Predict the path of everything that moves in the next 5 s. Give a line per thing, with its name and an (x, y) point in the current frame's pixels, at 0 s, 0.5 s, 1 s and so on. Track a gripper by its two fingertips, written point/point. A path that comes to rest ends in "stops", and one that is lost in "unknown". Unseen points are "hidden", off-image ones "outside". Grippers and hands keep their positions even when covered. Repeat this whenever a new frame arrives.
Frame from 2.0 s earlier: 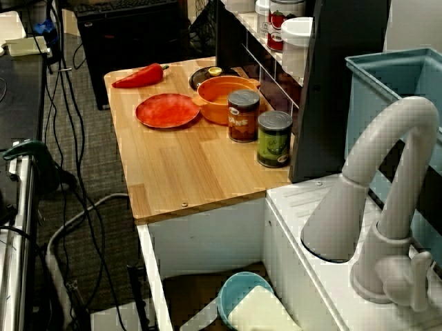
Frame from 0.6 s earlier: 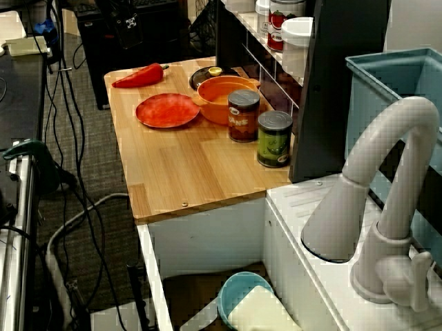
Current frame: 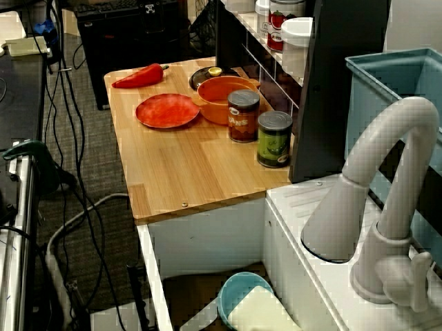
black robot gripper: (154, 33)/(171, 22) (152, 44)/(170, 32) (155, 57)/(173, 43) (166, 71)/(184, 55) (184, 79)/(204, 63) (188, 86)/(207, 69) (194, 99)/(211, 82) (199, 110)/(215, 94) (198, 116)/(214, 99) (201, 118)/(214, 103) (203, 114)/(210, 106)

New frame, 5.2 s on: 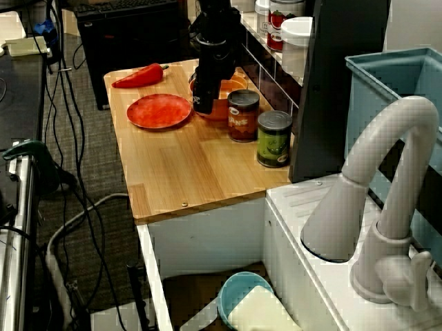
orange pot: (219, 96) (213, 77) (206, 60) (195, 46) (185, 32) (176, 29) (173, 68) (169, 96) (167, 109) (163, 94) (161, 74)
black robot gripper: (204, 113)/(208, 108) (198, 89)/(202, 83) (188, 68)/(193, 63) (174, 53)/(179, 48) (159, 38)/(165, 34) (146, 34)/(152, 31) (137, 79)/(144, 76) (134, 111)/(141, 107) (133, 126)/(141, 121) (127, 109)/(135, 105) (124, 88)/(132, 84)

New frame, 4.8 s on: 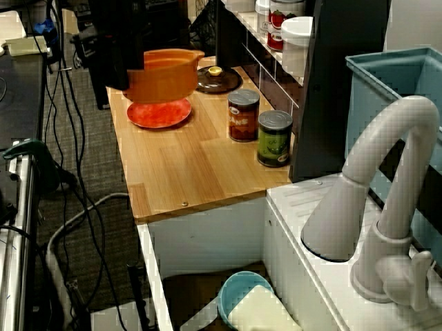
orange pot: (161, 76) (162, 73) (168, 74) (177, 108) (174, 116) (170, 116) (166, 110) (161, 105) (155, 62) (147, 15) hidden
black robot gripper: (124, 90)/(131, 86) (125, 87)/(133, 83) (131, 90)/(139, 87) (145, 129)/(153, 124) (142, 137)/(150, 132) (138, 136)/(146, 131) (133, 128)/(141, 123) (129, 120)/(137, 115) (121, 72)/(129, 69) (109, 19)/(117, 15) outside

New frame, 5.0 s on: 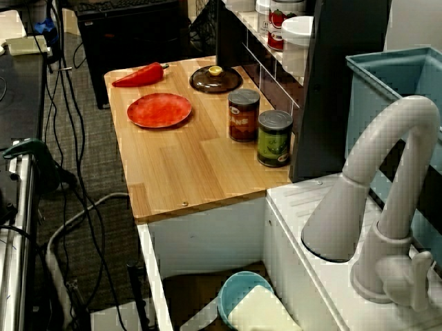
orange pot: hidden hidden hidden hidden hidden hidden (148, 14) (151, 58) (150, 88) (141, 110) (118, 116)
black robot gripper: outside outside outside outside outside outside (122, 19)/(129, 16) (125, 72)/(132, 68) (122, 109)/(130, 104) (107, 134)/(115, 129) (78, 140)/(86, 135)

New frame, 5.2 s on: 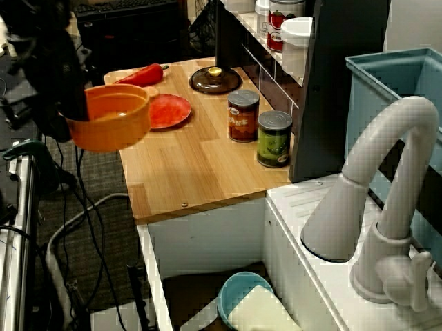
orange pot: (108, 117) (73, 96) (59, 34) (76, 2) (106, 0) (129, 0) (139, 29) (142, 51) (139, 64) (146, 71) (164, 75)
black robot gripper: (64, 141)/(73, 136) (21, 121)/(31, 115) (4, 54)/(13, 48) outside outside outside (93, 47)/(102, 43) (92, 55)/(101, 51) (86, 67)/(96, 63) (96, 75)/(105, 71) (119, 82)/(128, 78)

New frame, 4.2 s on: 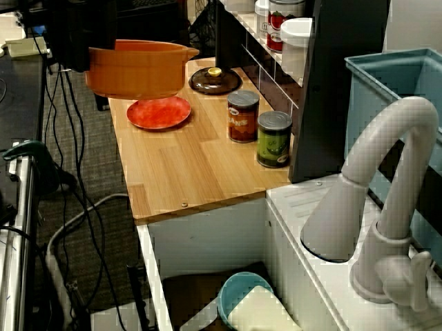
orange pot: (136, 69) (153, 73) (171, 77) (188, 81) (195, 77) (199, 71) (203, 65) (196, 57) (182, 44) (166, 25) (159, 16)
black robot gripper: (82, 71)/(92, 68) (105, 78)/(115, 74) (128, 84)/(137, 81) (151, 91)/(160, 87) (163, 87)/(171, 83) (172, 80)/(179, 75) (180, 72)/(187, 68) (177, 62)/(183, 58) (166, 46)/(171, 42) (151, 26)/(157, 23) (144, 18)/(150, 14)

